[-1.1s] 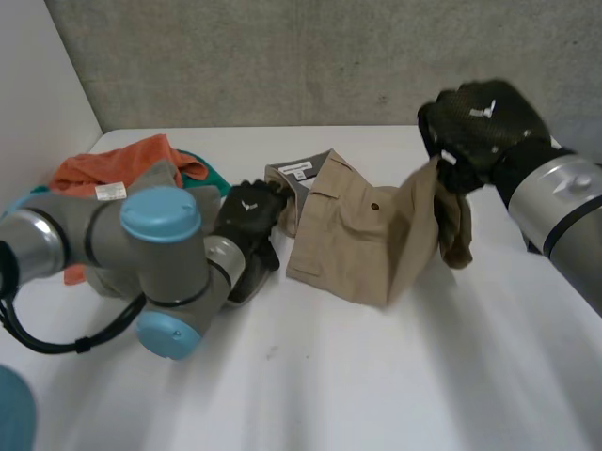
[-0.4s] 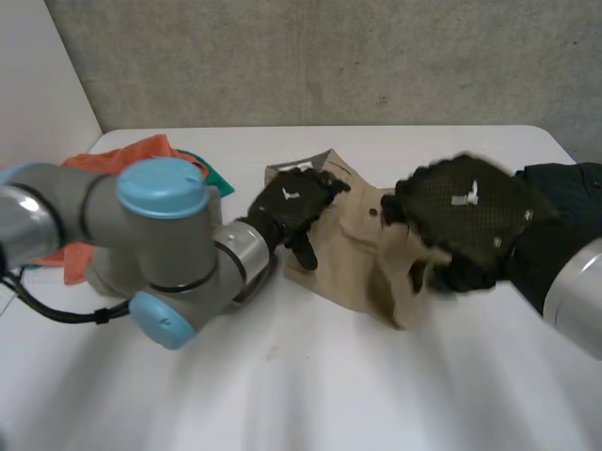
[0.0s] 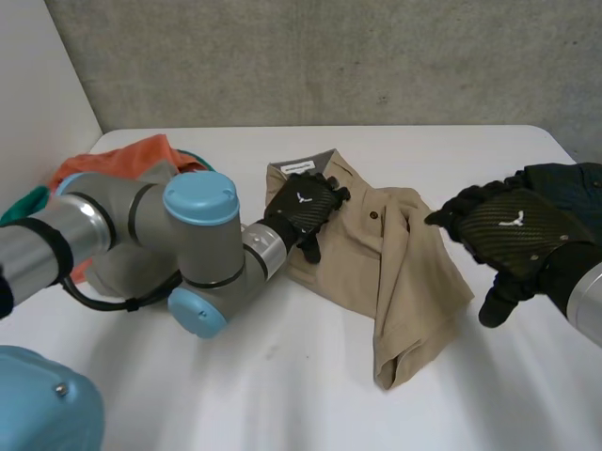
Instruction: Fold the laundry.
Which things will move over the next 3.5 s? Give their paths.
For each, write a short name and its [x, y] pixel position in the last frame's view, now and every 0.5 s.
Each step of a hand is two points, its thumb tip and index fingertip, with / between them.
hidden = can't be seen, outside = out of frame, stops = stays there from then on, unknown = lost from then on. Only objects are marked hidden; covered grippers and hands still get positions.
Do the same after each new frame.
khaki shorts: [370, 257] [325, 188] [292, 160] [336, 272] [334, 267] [332, 261] [324, 263] [316, 264]
left black-gloved robot hand: [314, 258]/[348, 195] [318, 176]/[340, 137] [356, 165]/[396, 104] [321, 267]/[374, 179] [295, 283]/[340, 230] [283, 254]/[307, 228] [246, 278]/[263, 254] [209, 302]/[220, 280]
right black-gloved robot hand: [488, 320]/[426, 221] [498, 296]/[451, 203] [498, 278]/[454, 189] [482, 319]/[428, 237] [461, 361]/[416, 302] [448, 347]/[423, 316] [439, 350]/[417, 320] [431, 354]/[411, 324]

